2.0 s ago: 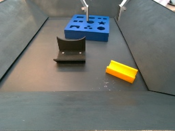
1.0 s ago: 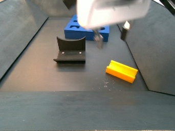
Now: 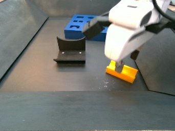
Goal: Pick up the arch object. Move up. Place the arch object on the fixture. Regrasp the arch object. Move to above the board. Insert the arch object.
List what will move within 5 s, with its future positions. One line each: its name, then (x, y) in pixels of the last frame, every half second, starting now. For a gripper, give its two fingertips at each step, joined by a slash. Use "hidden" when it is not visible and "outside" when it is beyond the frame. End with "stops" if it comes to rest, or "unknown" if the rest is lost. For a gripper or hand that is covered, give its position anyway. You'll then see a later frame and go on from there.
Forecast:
yellow arch block: (122, 72) (122, 72) (122, 72) (122, 72) (121, 72) (120, 72) (120, 73) (120, 75) (120, 75) (119, 73) (121, 67)
gripper: (119, 71)/(132, 60) (122, 77)/(133, 64) (123, 79)/(134, 66) (122, 78)/(132, 65) (115, 78)/(127, 65) (110, 79)/(121, 67) (110, 81)/(121, 68) (113, 76)/(118, 71) (115, 77)/(120, 71) (114, 76)/(119, 70) (116, 69)/(121, 63)

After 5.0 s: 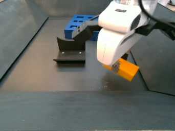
yellow arch block: (121, 67) (123, 61) (125, 54) (125, 48) (119, 40) (113, 32) (104, 31) (94, 30) (84, 20) (79, 14) (76, 15)
gripper: (116, 69)/(121, 63) (117, 63)/(122, 57) (119, 57)/(124, 51) (121, 48)/(127, 43) (124, 39)/(130, 34) (107, 32)/(116, 30) (96, 29)/(106, 29) (88, 29)/(98, 29) (77, 16)/(87, 17) (73, 12)/(83, 13) (70, 11)/(80, 12)

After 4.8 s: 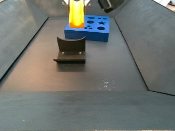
yellow arch block: (77, 13) (75, 17) (73, 21) (73, 33) (72, 44) (71, 47) stops
gripper: (71, 12)/(81, 12) (67, 11)/(78, 12) (67, 19)/(77, 19) (68, 32)/(77, 32) (67, 43)/(76, 42) (60, 40)/(80, 40) (58, 30)/(79, 29) (56, 17)/(79, 16) (57, 4)/(80, 2) (57, 5)/(80, 3) (57, 6)/(80, 3)

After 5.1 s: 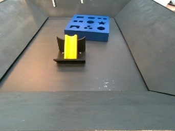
yellow arch block: (71, 47) (71, 47) (71, 47) (71, 47) (71, 47) (71, 47) (69, 44) (67, 41) (64, 34) (58, 19) (52, 5)
gripper: (57, 6)/(80, 3) (57, 5)/(81, 3) (57, 3)/(81, 2) (57, 6)/(82, 4) (60, 22)/(83, 20) (62, 33)/(83, 32) (62, 41)/(82, 40) (67, 43)/(76, 43) (59, 30)/(69, 30) (52, 13)/(63, 13) outside

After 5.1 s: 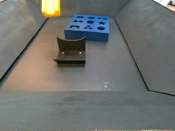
yellow arch block: (51, 2) (50, 0) hidden hidden hidden hidden (86, 0) (82, 3) (77, 10) (74, 11) (72, 12)
gripper: outside outside outside outside outside outside outside outside (73, 5)/(81, 5) (70, 8)/(77, 8) (68, 11)/(75, 12)

